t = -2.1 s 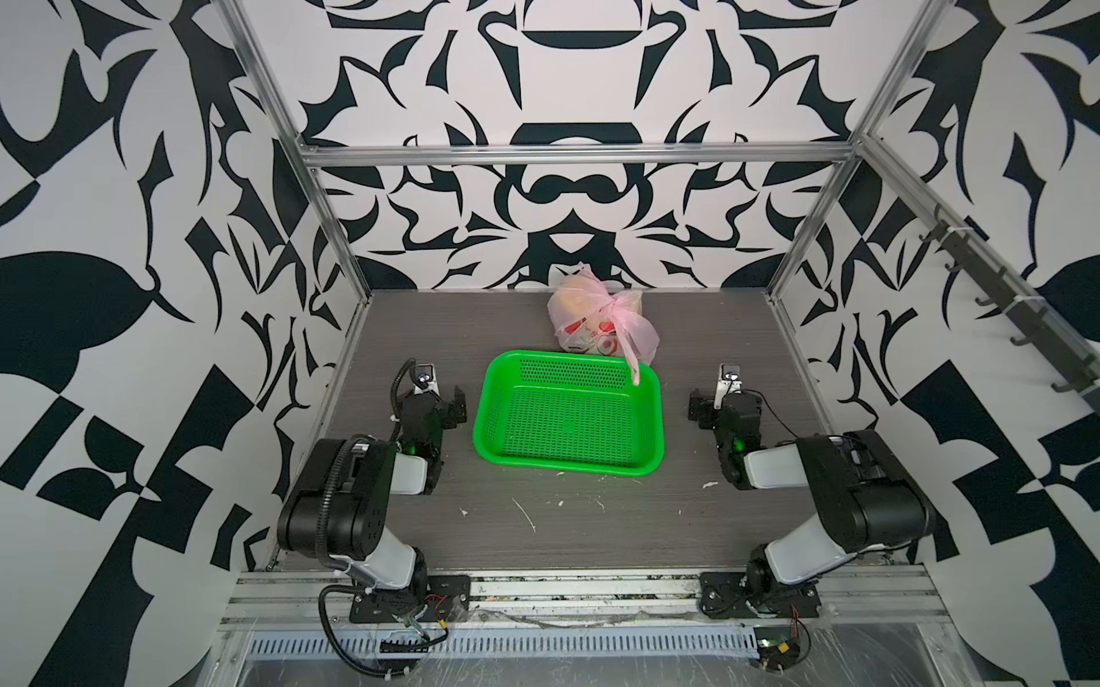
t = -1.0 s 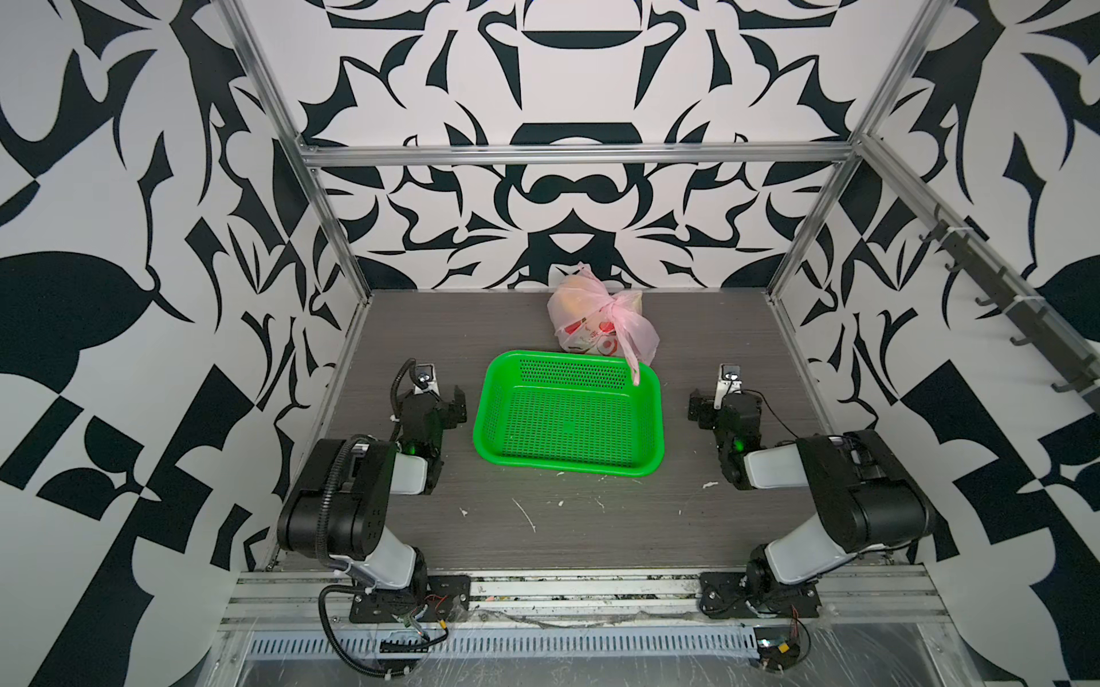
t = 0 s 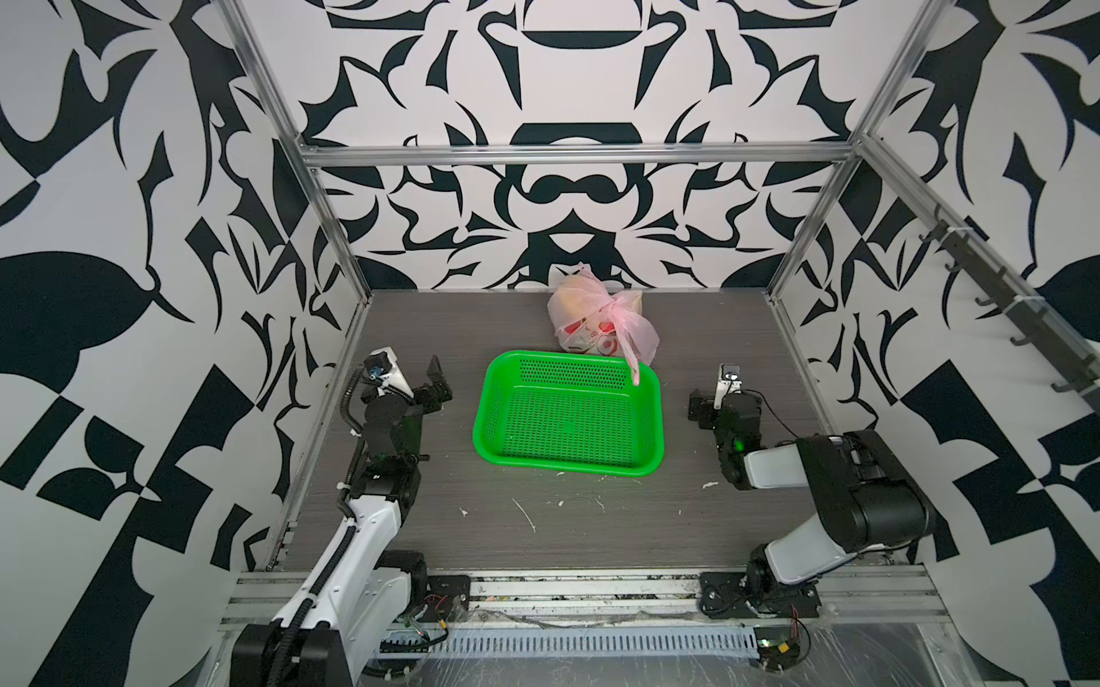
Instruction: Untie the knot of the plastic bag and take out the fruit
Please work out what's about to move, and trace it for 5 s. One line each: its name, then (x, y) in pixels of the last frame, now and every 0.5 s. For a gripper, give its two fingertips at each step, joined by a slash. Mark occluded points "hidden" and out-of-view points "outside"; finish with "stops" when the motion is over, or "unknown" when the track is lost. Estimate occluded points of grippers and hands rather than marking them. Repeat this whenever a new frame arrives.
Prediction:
green plastic basket: (569, 412) (569, 412) (569, 412) (569, 412) (571, 411) (583, 423) (600, 445) (615, 464) (651, 448) stops
robot's left gripper: (389, 370)/(436, 357) (418, 400)/(455, 378) (461, 454)/(490, 425) (488, 484)/(518, 451) (513, 472)/(541, 443) (532, 461)/(548, 444) (531, 460)/(540, 452) (542, 448)/(546, 445) (581, 420)/(586, 418) stops
robot's right gripper: (698, 391)/(741, 393) (707, 361)/(753, 369) (724, 377)/(772, 392) (729, 384)/(776, 397) (729, 385)/(773, 396) (729, 386)/(773, 395) (730, 387)/(771, 396) (733, 390)/(770, 398) (727, 397)/(760, 403) stops

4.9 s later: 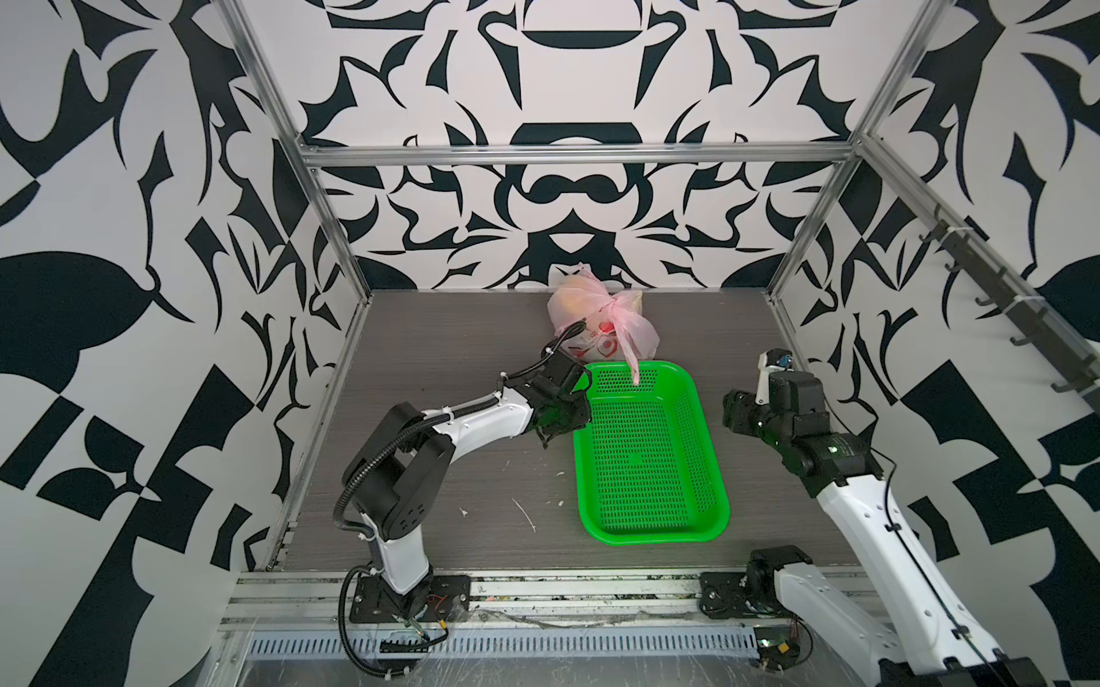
pink plastic bag with fruit: (600, 323) (600, 323) (600, 323) (600, 323) (600, 323) (603, 322) (607, 321) (606, 321) (592, 325) (536, 342) (502, 395)
robot's left gripper: (582, 419)/(587, 418) (574, 416)/(588, 413) (546, 370)/(567, 368) (570, 316)/(599, 344) (588, 290)/(608, 322) (605, 296)/(616, 331) (611, 296)/(619, 324) (611, 307)/(615, 320) (601, 310)/(601, 311) (546, 321)/(546, 322) (510, 382)/(511, 383)
robot's right gripper: (724, 399)/(757, 405) (722, 398)/(755, 405) (710, 401)/(742, 405) (701, 404)/(734, 407) (704, 404)/(738, 406) (703, 405)/(736, 407) (705, 410)/(738, 412) (705, 409)/(738, 412) (705, 407)/(738, 410) (691, 404)/(721, 405) (655, 404)/(685, 400)

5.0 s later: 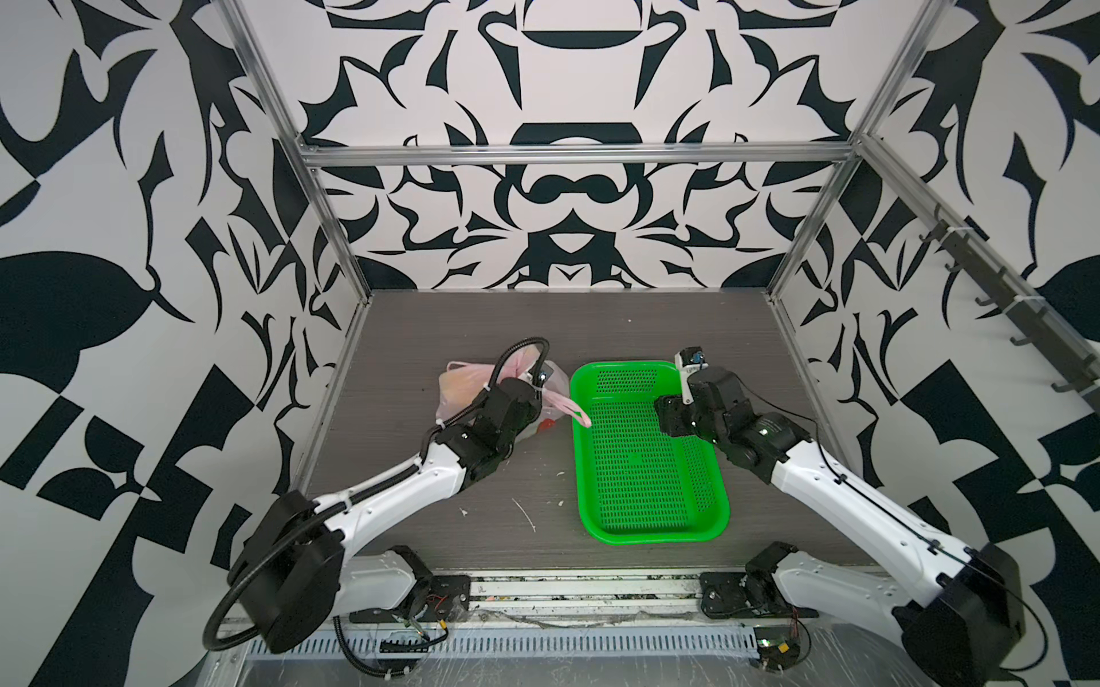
pink plastic bag with fruit: (502, 395) (495, 427) (495, 436) (497, 438) (497, 439) (493, 441) (492, 439) (492, 435) stops
robot's left gripper: (510, 382)/(511, 383) (481, 418)/(494, 425) (449, 415)/(485, 418) (444, 445)/(478, 438) (459, 432)/(491, 421) (450, 421)/(480, 407) (460, 412)/(484, 403) (471, 402)/(472, 402) (459, 389)/(460, 389) (417, 389)/(418, 388) (424, 386)/(425, 385)
robot's right gripper: (655, 404)/(685, 400) (615, 401)/(645, 392) (550, 395)/(575, 374) (519, 422)/(538, 394) (519, 424)/(537, 396) (522, 426)/(533, 408) (526, 421)/(528, 417) (527, 418)/(527, 418) (530, 415)/(530, 415) (538, 416)/(539, 415) (545, 426)/(553, 415)

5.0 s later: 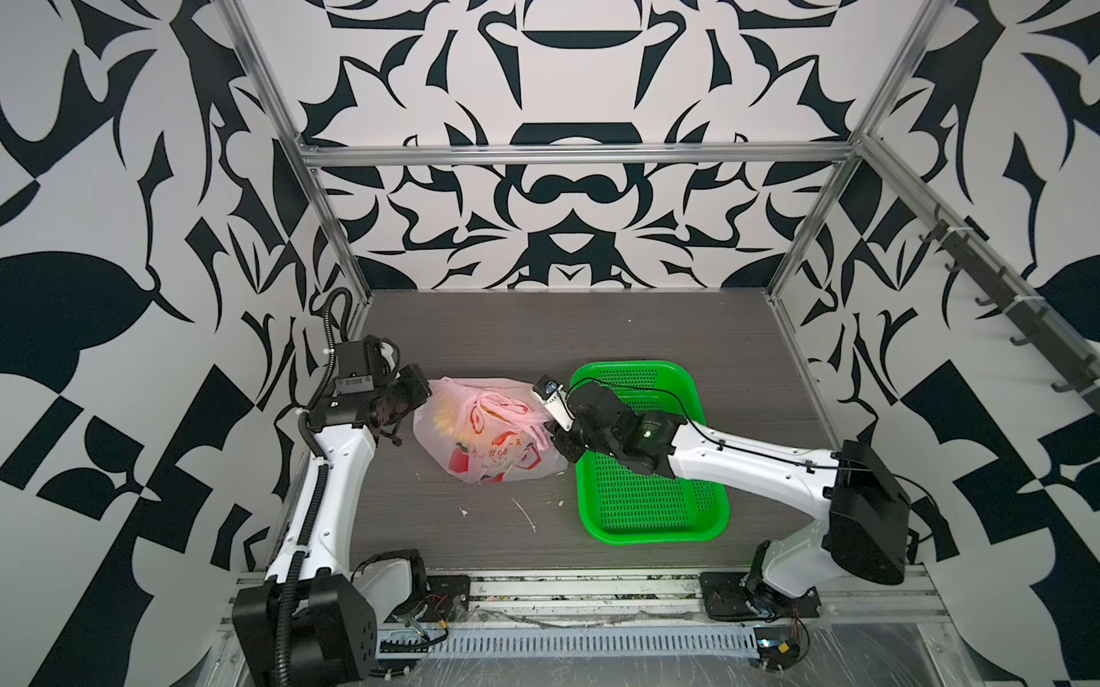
robot's left gripper: (424, 385)/(425, 385) (432, 379)/(432, 379) (433, 381)/(434, 380) (427, 379)/(428, 379) (409, 374)/(410, 373) (439, 396)/(458, 380) (469, 401)/(492, 392) (461, 409)/(486, 402) (459, 414)/(485, 409) (463, 426)/(489, 422) (464, 414)/(475, 411)
robot's right gripper: (545, 426)/(553, 415) (510, 410)/(523, 392) (494, 420)/(507, 399) (499, 406)/(501, 403) (541, 404)/(542, 403) (520, 406)/(521, 405) (494, 404)/(495, 403) (486, 407)/(487, 407) stops

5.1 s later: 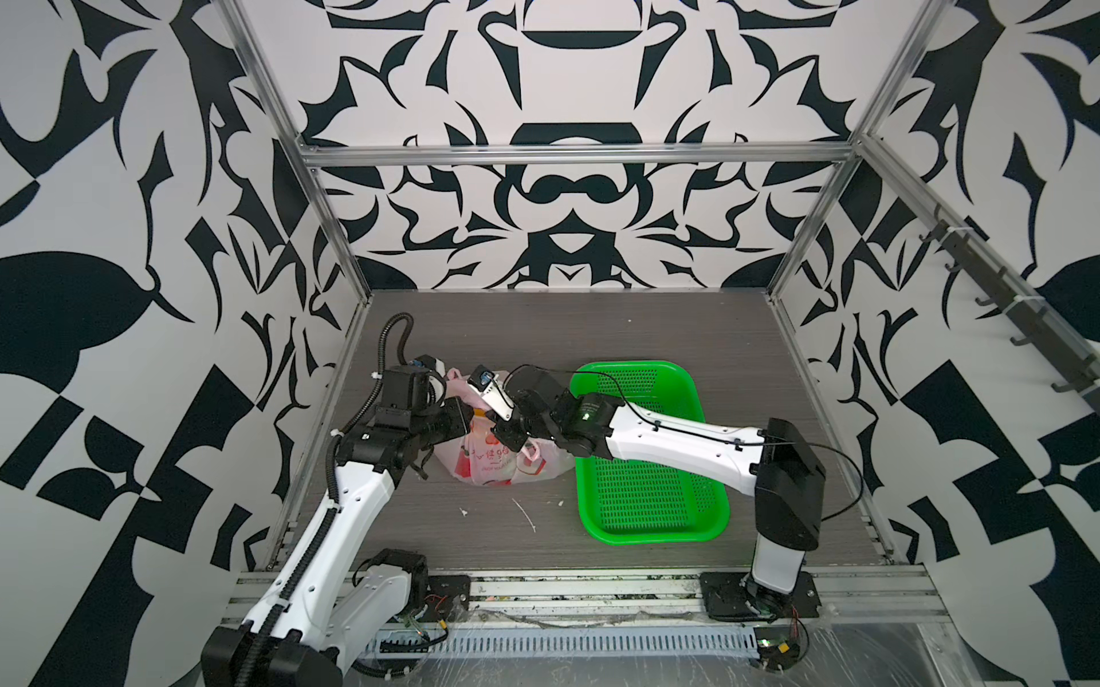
robot's left gripper: (463, 413)/(472, 410) (461, 410)/(466, 408) (448, 409)/(451, 407) (440, 412)/(443, 410) (445, 411)/(461, 402) (443, 412)/(469, 402) (454, 405)/(487, 404) (446, 401)/(493, 423) (450, 390)/(490, 422) (456, 368)/(490, 403) (458, 367)/(482, 389)
robot's right gripper: (486, 415)/(490, 409) (499, 412)/(500, 410) (515, 409)/(517, 406) (538, 394)/(546, 385) (528, 399)/(547, 380) (517, 395)/(531, 380) (519, 381)/(522, 378) stops

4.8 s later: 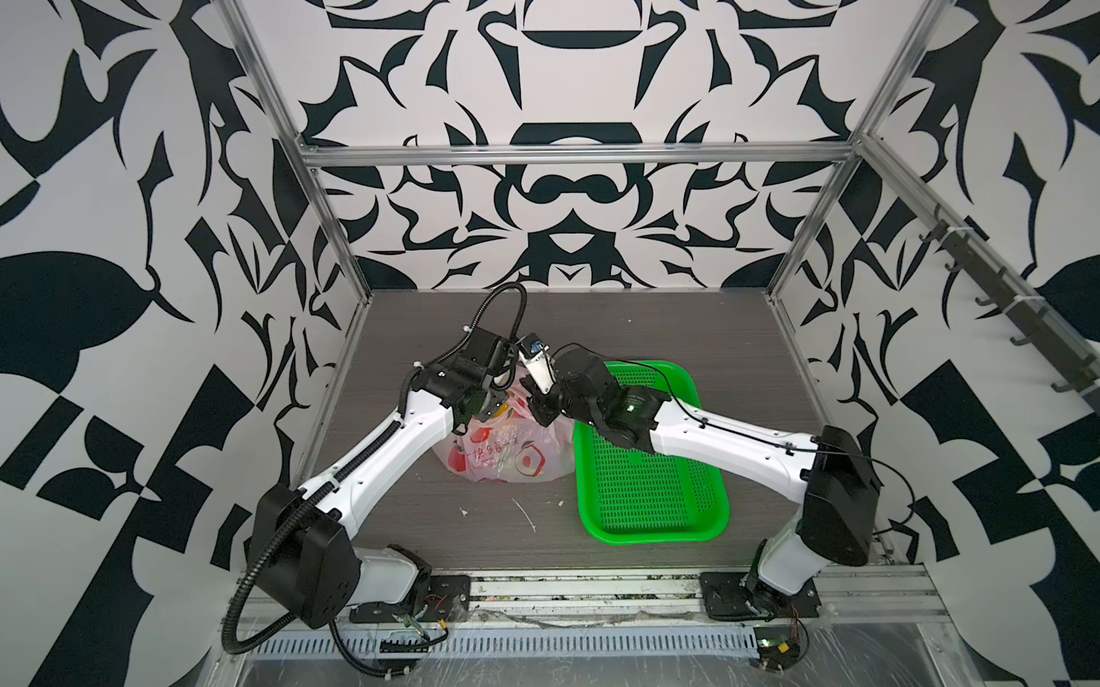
pink plastic bag with fruit: (500, 426) (499, 422) (490, 417) (478, 409) (478, 409) (479, 412) (478, 413) (478, 414) (479, 415) (479, 420) (481, 425)
robot's left gripper: (460, 367)/(487, 394) (449, 368)/(463, 377) (439, 371)/(440, 371) (433, 365)/(434, 366) (443, 371)/(444, 371) (443, 377)/(444, 377) (449, 380)/(450, 380) (452, 378)/(453, 378) (452, 378)/(453, 378) (450, 381)/(451, 381) (448, 390)/(449, 390)
robot's right gripper: (520, 383)/(521, 382) (525, 379)/(525, 379) (517, 371)/(517, 371) (507, 347)/(511, 344) (509, 367)/(531, 356) (506, 389)/(533, 382) (488, 398)/(522, 394) (477, 386)/(513, 386) (495, 387)/(510, 388) (520, 400)/(522, 400) (530, 428)/(531, 428)

